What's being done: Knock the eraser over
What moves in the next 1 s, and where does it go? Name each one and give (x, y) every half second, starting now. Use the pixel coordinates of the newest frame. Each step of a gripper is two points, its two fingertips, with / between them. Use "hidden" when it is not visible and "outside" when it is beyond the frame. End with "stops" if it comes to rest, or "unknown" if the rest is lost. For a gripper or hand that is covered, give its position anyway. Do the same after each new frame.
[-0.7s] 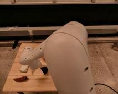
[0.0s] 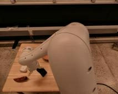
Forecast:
robot's right gripper: (30, 75)/(43, 67) (28, 75)/(41, 67) (27, 76)/(39, 67)

